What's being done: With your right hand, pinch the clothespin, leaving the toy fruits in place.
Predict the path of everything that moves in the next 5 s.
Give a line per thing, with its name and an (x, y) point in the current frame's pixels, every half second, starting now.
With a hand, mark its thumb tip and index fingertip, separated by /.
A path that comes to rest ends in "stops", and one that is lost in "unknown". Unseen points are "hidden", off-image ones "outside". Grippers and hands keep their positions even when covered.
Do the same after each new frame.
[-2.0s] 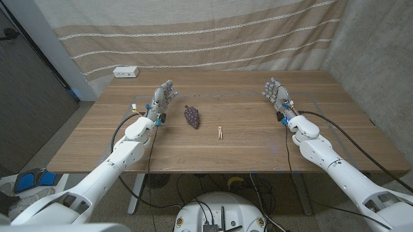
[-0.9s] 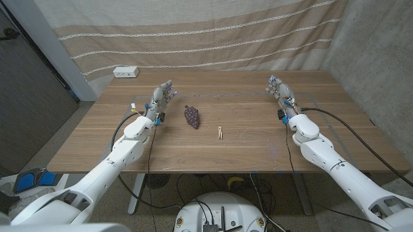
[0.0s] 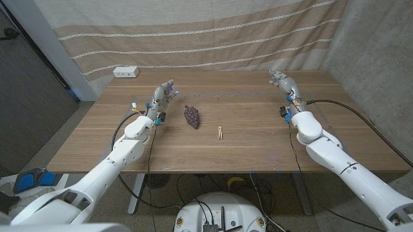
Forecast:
right robot hand: (270, 82)/(270, 71) (270, 80)/(270, 70) (267, 73)/(268, 68) (262, 73)/(267, 68) (259, 76)/(265, 70) (255, 78)/(261, 72) (248, 83)/(256, 75) (243, 86)/(253, 76) (238, 89)/(251, 79) (235, 92)/(249, 82) (235, 96)/(247, 86)

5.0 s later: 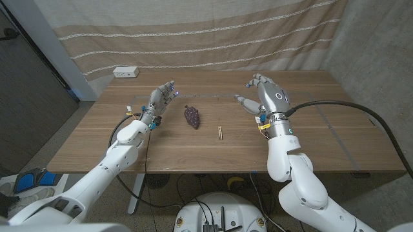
right robot hand: (235, 96)/(247, 86) (232, 101)/(243, 91) (228, 105)/(239, 96) (224, 109)/(235, 100) (221, 112)/(232, 103) (219, 114)/(229, 105) (217, 116)/(226, 107) (216, 118)/(224, 110) (215, 120)/(222, 113) (214, 123)/(220, 115) (212, 125)/(219, 117)

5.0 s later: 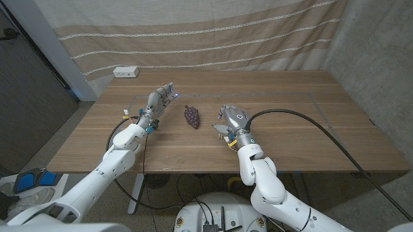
right robot hand: (212, 125)/(219, 117) (212, 127)/(219, 119) (214, 128)/(220, 121) (214, 130)/(220, 122) (214, 132)/(220, 125) (215, 135)/(220, 128) (215, 136)/(221, 129) (217, 136)/(223, 130) (221, 135)/(225, 131) (224, 134)/(227, 130) (225, 134)/(228, 131)

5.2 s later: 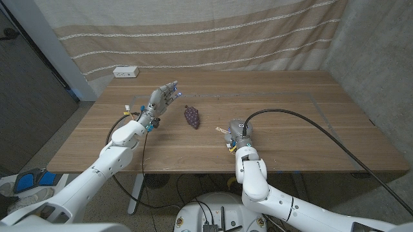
wooden clothespin: (222, 131) (222, 131) (223, 131) (223, 129) (223, 123) (224, 117) (226, 111) (229, 107) (230, 103) (231, 99) (232, 96)
right robot hand: (226, 134)/(228, 131) (226, 134)/(228, 131) (226, 135)/(228, 131) (225, 133)/(228, 130) (226, 129)/(229, 125) (227, 123)/(230, 120) (229, 118)/(232, 115) (232, 115)/(235, 112) (234, 111)/(237, 108) (235, 107)/(238, 105) (237, 104)/(239, 101)

